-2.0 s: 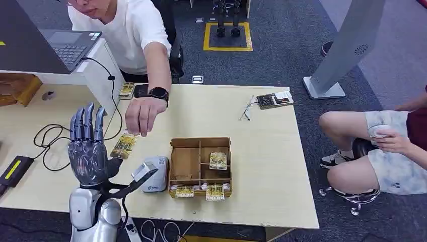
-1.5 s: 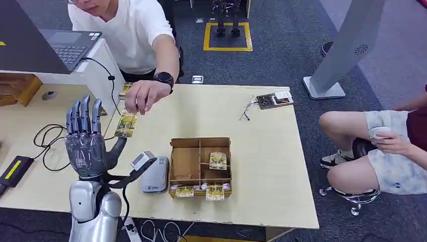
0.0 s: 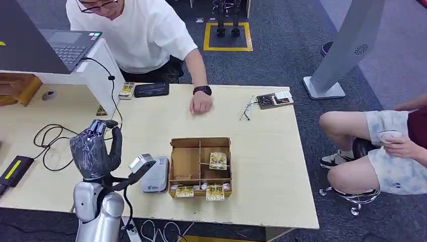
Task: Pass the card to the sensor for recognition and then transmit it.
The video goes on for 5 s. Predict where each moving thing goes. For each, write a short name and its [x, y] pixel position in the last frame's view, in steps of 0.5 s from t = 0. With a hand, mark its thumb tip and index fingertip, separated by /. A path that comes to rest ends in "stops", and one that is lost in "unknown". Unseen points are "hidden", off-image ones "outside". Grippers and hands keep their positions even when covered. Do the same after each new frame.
yellow picture card: [107, 127] [103, 126] [102, 125] [118, 137] [138, 153] [150, 163] [149, 162] [148, 162] [149, 162] [145, 155] [142, 145]
white computer mouse: [390, 137] [391, 135] [396, 135] [393, 139] [389, 145] [380, 149] [368, 152] [362, 155] [357, 158] [368, 142] [374, 127]
left robot hand: [115, 128]/[115, 123] [107, 128]/[106, 124] [103, 125]/[102, 121] [118, 139]/[115, 135] [137, 157]/[132, 152] [147, 167]/[141, 163] [144, 166]/[139, 161] [142, 165]/[137, 159] [143, 164]/[138, 157] [140, 157]/[135, 151] [139, 149]/[134, 142]
human hand with wristwatch on the left: [191, 109]/[193, 114] [190, 110]/[193, 117] [191, 110]/[193, 117] [191, 110]/[194, 117] [191, 110]/[194, 117] [191, 110]/[194, 117] [191, 110]/[194, 118] [191, 110]/[194, 118] [191, 110]/[194, 118] [171, 107]/[174, 115] [154, 105]/[158, 113]
human hand on the right: [386, 139]/[382, 144] [386, 137]/[382, 143] [391, 138]/[386, 142] [391, 140]/[384, 145] [389, 143]/[379, 149] [382, 146]/[370, 153] [369, 148]/[359, 156] [363, 150]/[353, 159] [358, 154]/[349, 162] [372, 137]/[360, 145] [379, 123]/[365, 130]

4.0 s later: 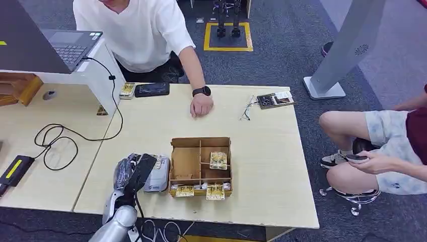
yellow picture card: [149, 162] [145, 155] [142, 145] [147, 128] [148, 114] [148, 98] [127, 87] [127, 90] [131, 96] [137, 106] [135, 106]
stack of yellow cards: [127, 91] [127, 91] [127, 91] [127, 91] [127, 91] [127, 91] [127, 91] [127, 91] [131, 97] [137, 107] [135, 107]
white computer mouse: [357, 158] [368, 142] [374, 127] [358, 120] [351, 117] [360, 117] [389, 127] [412, 131] [419, 127] [418, 122] [416, 120]
left robot hand: [143, 164]/[138, 157] [140, 157]/[135, 151] [139, 149]/[134, 142] [143, 131]/[140, 125] [142, 120]/[136, 112] [151, 125]/[130, 99] [153, 135]/[125, 104] [153, 152]/[120, 123] [165, 178]/[141, 148] [184, 207]/[178, 176] [191, 207]/[197, 183]
human hand with wristwatch on the left: [191, 110]/[194, 118] [171, 107]/[174, 115] [154, 105]/[158, 113] [151, 103]/[158, 116] [153, 107]/[155, 116] [146, 95]/[146, 100] [122, 84]/[124, 92] [122, 86]/[124, 98] [126, 92]/[130, 102] [132, 100]/[137, 108] [138, 101]/[143, 107]
human hand on the right: [358, 154]/[349, 162] [372, 137]/[360, 145] [379, 123]/[365, 130] [361, 116]/[348, 121] [355, 112]/[342, 119] [361, 114]/[351, 120] [382, 126]/[378, 132] [406, 129]/[400, 136] [413, 124]/[407, 131] [412, 118]/[406, 125] [406, 116]/[401, 122]

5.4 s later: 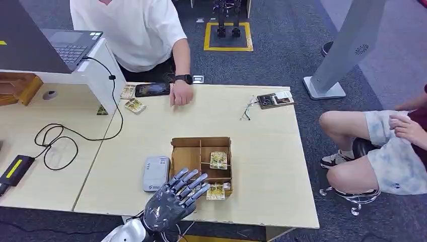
yellow picture card: hidden hidden hidden hidden hidden hidden hidden [197, 175] [183, 146] [175, 130] [172, 121]
white computer mouse: hidden hidden hidden hidden hidden hidden [405, 115] [397, 110] [371, 102] [357, 107] [354, 109]
left robot hand: [195, 205]/[209, 187] [194, 197]/[207, 174] [192, 197]/[205, 174] [189, 196]/[201, 176] [188, 195]/[192, 186] [191, 197]/[195, 189] [198, 197]/[202, 193] [195, 177]/[191, 180] [178, 147]/[173, 145] [171, 129]/[169, 124] [173, 129]/[169, 114]
human hand with wristwatch on the left: [171, 99]/[172, 106] [176, 100]/[178, 106] [176, 100]/[178, 107] [176, 100]/[178, 107] [176, 100]/[178, 107] [176, 100]/[178, 106] [176, 100]/[178, 106] [171, 97]/[174, 102] [158, 92]/[164, 100] [161, 107]/[168, 114] [165, 110]/[169, 116]
human hand on the right: [396, 117]/[390, 118] [392, 122]/[383, 121] [393, 123]/[384, 122] [394, 123]/[384, 123] [394, 123]/[385, 123] [398, 119]/[388, 120] [402, 113]/[393, 120] [394, 110]/[384, 116] [370, 102]/[361, 108] [356, 108]/[348, 114] [353, 110]/[345, 115]

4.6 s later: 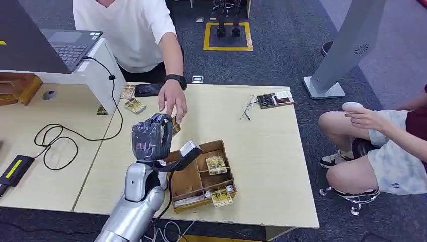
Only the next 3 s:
yellow picture card: [173, 126] [172, 119] [155, 105] [130, 92] stops
white computer mouse: [354, 108] [354, 109] [356, 111] [383, 114] [412, 120] hidden hidden
left robot hand: [170, 126]/[168, 120] [174, 130]/[169, 112] [178, 136]/[167, 105] [179, 140]/[163, 105] [173, 146]/[142, 113] [143, 147]/[89, 121] [116, 147]/[41, 127]
human hand with wristwatch on the left: [161, 110]/[169, 116] [166, 110]/[169, 116] [156, 101]/[153, 106] [122, 89]/[124, 96] [125, 81]/[128, 89] [154, 109]/[156, 116] [181, 139]/[182, 146]
human hand on the right: [353, 109]/[345, 115] [353, 110]/[345, 115] [354, 111]/[346, 116] [378, 115]/[371, 119] [408, 119]/[399, 123] outside outside

